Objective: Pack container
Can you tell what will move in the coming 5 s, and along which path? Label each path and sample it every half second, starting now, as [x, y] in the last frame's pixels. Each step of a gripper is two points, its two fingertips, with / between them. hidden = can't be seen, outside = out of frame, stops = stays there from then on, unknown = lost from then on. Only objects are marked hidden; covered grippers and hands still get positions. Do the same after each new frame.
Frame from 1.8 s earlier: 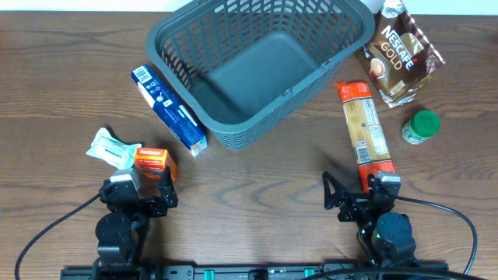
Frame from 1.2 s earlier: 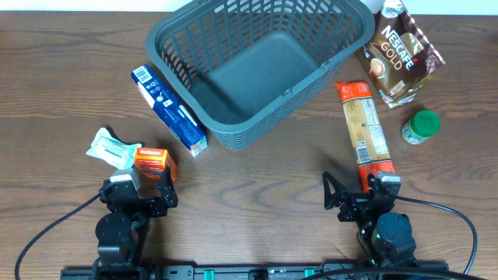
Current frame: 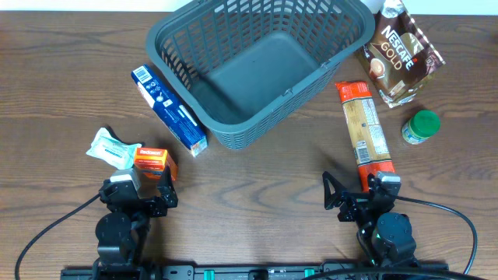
robot's left gripper: [128, 173]/[167, 168] [128, 173]/[167, 168] [128, 173]/[167, 168] [128, 173]/[167, 168] [129, 172]/[167, 168] [146, 177]/[183, 179] [172, 162]/[210, 175] [197, 149]/[231, 163] [212, 147]/[245, 167] [217, 150]/[240, 162] [233, 144]/[233, 144]
robot's right gripper: [331, 174]/[365, 176] [315, 179]/[340, 180] [305, 165]/[337, 159] [322, 64]/[367, 68] [349, 11]/[353, 10] [348, 7]/[348, 7] [346, 6]/[346, 6] [336, 32]/[336, 32] [342, 48]/[342, 48] [342, 52]/[342, 52] [341, 52]/[341, 52]

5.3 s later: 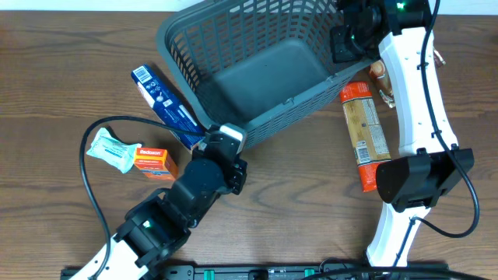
grey plastic basket: [269, 66] [272, 62] [273, 58] [275, 55] [275, 54] [275, 54] [274, 54] [267, 53] stops
robot's left gripper: [241, 138]/[242, 139] [230, 123]/[231, 123] [201, 100]/[202, 100] [190, 90]/[190, 90] [164, 103]/[165, 104] [156, 110]/[156, 110] [156, 110]/[157, 110] [155, 112]/[156, 112] [94, 157]/[96, 157] [21, 201]/[86, 191] [20, 201]/[88, 191]
robot's right gripper: [341, 52]/[341, 52] [341, 55]/[341, 55] [331, 61]/[331, 61] [315, 67]/[315, 67] [399, 12]/[399, 12] [411, 18]/[411, 18] [382, 21]/[382, 21] [368, 19]/[368, 19] [383, 23]/[383, 23] [378, 31]/[397, 34] [404, 7]/[451, 3]

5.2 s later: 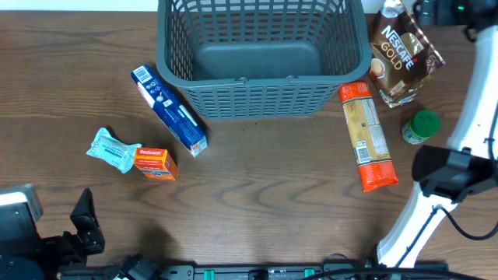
brown Nescafe Gold pouch: [400, 54] [400, 54] [399, 52] [405, 44] [414, 64] [417, 72] [416, 72] [416, 72] [411, 72] [411, 70] [421, 40]
small jar with green lid: [421, 127] [421, 127] [421, 127] [421, 127] [430, 155] [434, 166] [434, 166] [434, 166] [434, 166] hidden hidden
robot's right gripper: [426, 7]/[474, 3] [396, 47]/[428, 43] [406, 49]/[406, 49] [417, 13]/[417, 13] outside outside [433, 36]/[476, 41] [412, 67]/[448, 73] [398, 84]/[430, 89] [412, 88]/[415, 88] [439, 20]/[443, 21]

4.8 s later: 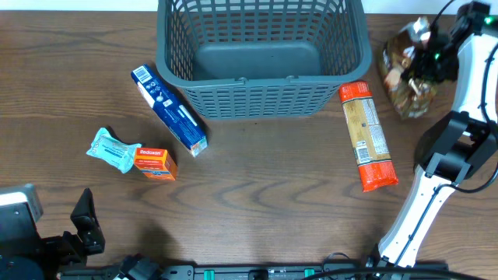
brown Nescafe Gold pouch: [410, 68] [433, 7] [354, 3] [325, 18] [321, 31] [302, 40] stops
robot's right gripper: [416, 71]/[419, 71] outside outside [331, 6]/[335, 7] [319, 11]/[338, 20] outside/[461, 19] [447, 23]/[496, 48] [435, 38]/[486, 57] [409, 126]/[452, 147] [415, 155]/[448, 185] [422, 155]/[452, 185]

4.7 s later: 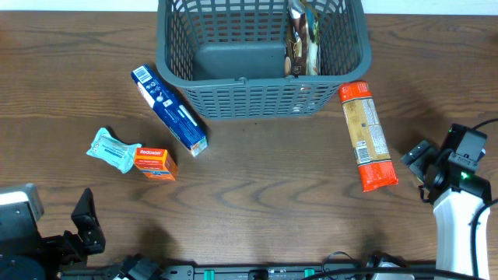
small jar with green lid: hidden [434, 166] [433, 166] [433, 156] [435, 130] [384, 71] [290, 12] [273, 52] [246, 82] [214, 95] [214, 95]
robot's right gripper: [419, 156]/[450, 186] [422, 152]/[452, 180] [420, 152]/[448, 178] [423, 157]/[441, 173] [420, 147]/[435, 161] [448, 13]/[469, 23] [284, 3]/[305, 1] [252, 30]/[283, 28] [316, 18]/[365, 16] [434, 58]/[487, 76] [394, 105]/[431, 120]

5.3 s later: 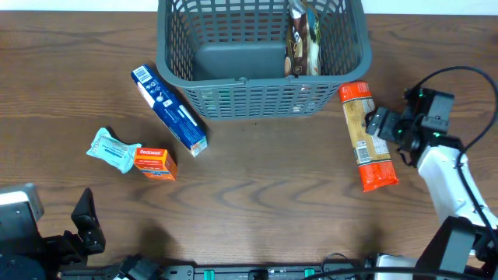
spaghetti pack with orange ends: [366, 135] [366, 135] [366, 135] [367, 132] [375, 112] [402, 64] [382, 27] [292, 26] [239, 33] [240, 65] [240, 65]
robot's right gripper: [371, 118]/[406, 129] [356, 127]/[391, 133] [351, 130]/[383, 135] [365, 125]/[367, 125] [367, 120]/[369, 121] [416, 47]/[417, 47] outside [244, 22]/[245, 21] [233, 37]/outside [262, 61]/[298, 17] [315, 128]/[361, 101]

